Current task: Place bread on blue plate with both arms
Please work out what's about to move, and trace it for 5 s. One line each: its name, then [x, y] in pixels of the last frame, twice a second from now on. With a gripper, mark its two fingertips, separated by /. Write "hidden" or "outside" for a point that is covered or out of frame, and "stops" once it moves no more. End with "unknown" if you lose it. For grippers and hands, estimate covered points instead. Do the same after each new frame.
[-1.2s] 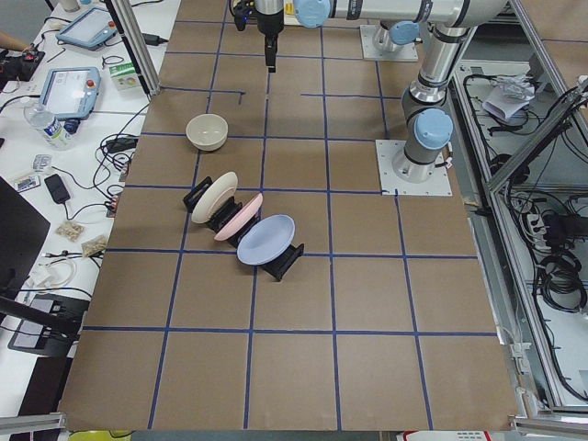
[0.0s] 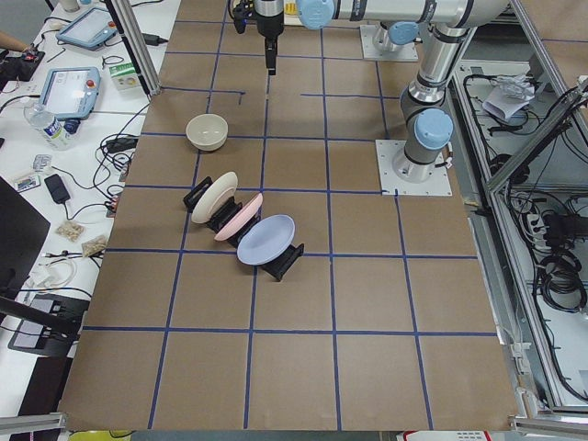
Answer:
blue plate: [266, 239] [266, 239] [266, 239] [266, 239] [270, 238] [274, 237] [284, 225] [300, 200] [302, 162] [292, 114] [283, 71]
left gripper: [272, 75]/[272, 73] [280, 134]/[278, 129] [288, 192]/[284, 186] [296, 250]/[290, 243] [295, 253]/[290, 248] [294, 255]/[290, 251] [302, 243]/[299, 240] [319, 217]/[317, 214] [318, 179]/[317, 176] [305, 132]/[304, 129] [292, 90]/[291, 87]

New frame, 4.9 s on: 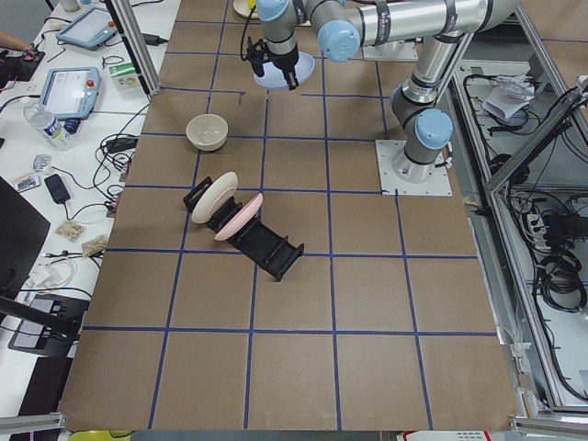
blue plate: [284, 71] [280, 74] [276, 83] [274, 89] stops
yellow ridged bread: hidden hidden [284, 5] hidden hidden hidden hidden [273, 90] stops
left gripper: [293, 89]/[292, 86] [281, 94]/[281, 92] [273, 103]/[273, 100] [268, 106]/[269, 102] [265, 103]/[266, 98] [267, 93]/[268, 88] [274, 78]/[274, 73] [279, 64]/[279, 61] [275, 65]/[275, 61] [271, 65]/[271, 61] [270, 66]/[270, 62]
right gripper: outside outside [281, 7]/[281, 1] outside outside outside outside [268, 92]/[268, 85] outside outside outside

